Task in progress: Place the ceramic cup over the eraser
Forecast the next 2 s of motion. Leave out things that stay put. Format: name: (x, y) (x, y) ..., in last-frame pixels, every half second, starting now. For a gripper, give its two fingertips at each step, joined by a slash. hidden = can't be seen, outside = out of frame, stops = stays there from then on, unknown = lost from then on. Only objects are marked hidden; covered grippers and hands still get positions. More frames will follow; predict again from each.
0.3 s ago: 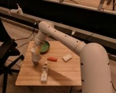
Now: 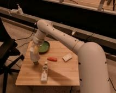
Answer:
white ceramic cup: (35, 54) (34, 56) (33, 56) (34, 57) (34, 57)
robot's right gripper: (35, 53)/(34, 49) (35, 53)/(34, 51) (33, 54)/(32, 52) (34, 57)/(32, 49) (36, 57)/(33, 48)

